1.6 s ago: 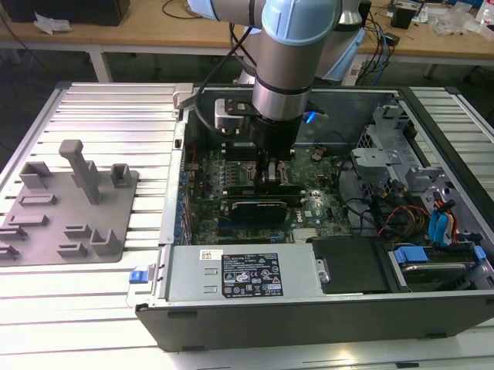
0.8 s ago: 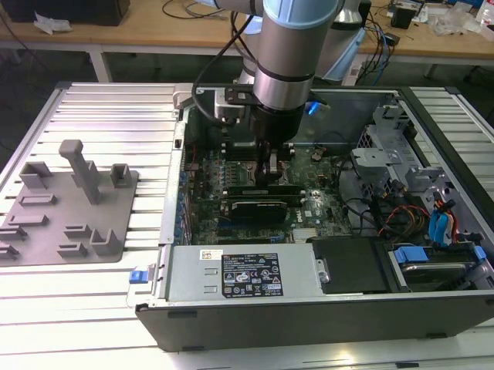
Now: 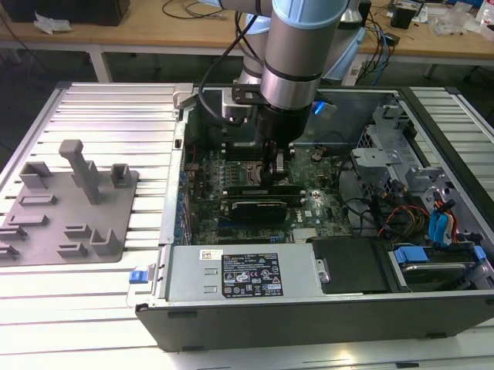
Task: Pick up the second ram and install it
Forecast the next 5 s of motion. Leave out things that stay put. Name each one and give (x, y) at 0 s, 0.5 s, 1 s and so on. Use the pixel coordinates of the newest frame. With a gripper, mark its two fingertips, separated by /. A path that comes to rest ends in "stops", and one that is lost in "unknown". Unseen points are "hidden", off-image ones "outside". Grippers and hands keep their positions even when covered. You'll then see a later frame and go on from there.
gripper: (262, 187)/(263, 193) (263, 190)/(263, 190) (263, 190)/(263, 190) (263, 190)/(263, 190) (264, 190)/(264, 190) (267, 190)/(267, 190) (280, 190)/(280, 190) (291, 190)/(291, 190) stops

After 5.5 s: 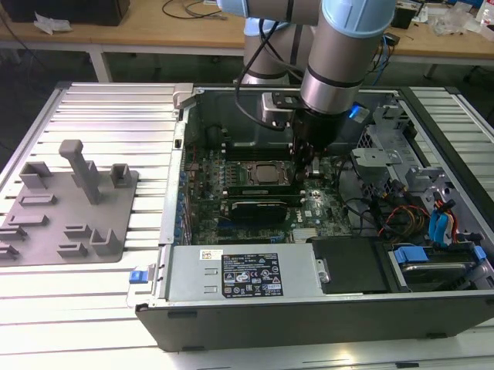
gripper: (293, 192)/(293, 192) (292, 193)/(292, 193) (292, 194)/(292, 194) (292, 195)/(292, 195) (293, 192)/(293, 192) (293, 191)/(293, 191) (284, 191)/(284, 191) (272, 191)/(272, 191) (262, 191)/(262, 191) (255, 191)/(255, 191) (246, 191)/(246, 191)

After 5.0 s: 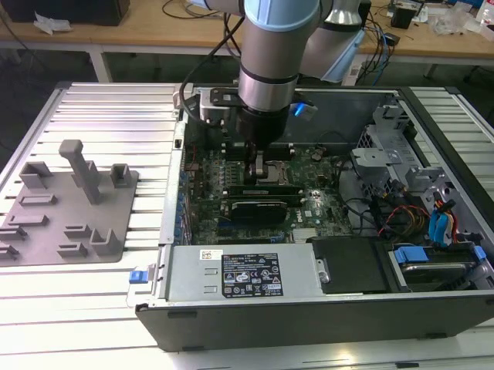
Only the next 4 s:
gripper: (246, 191)/(246, 191) (246, 191)/(246, 191) (246, 192)/(246, 192) (246, 193)/(246, 193) (246, 195)/(246, 195) (246, 195)/(246, 195) (246, 189)/(246, 189) (251, 188)/(251, 188) (266, 188)/(266, 188)

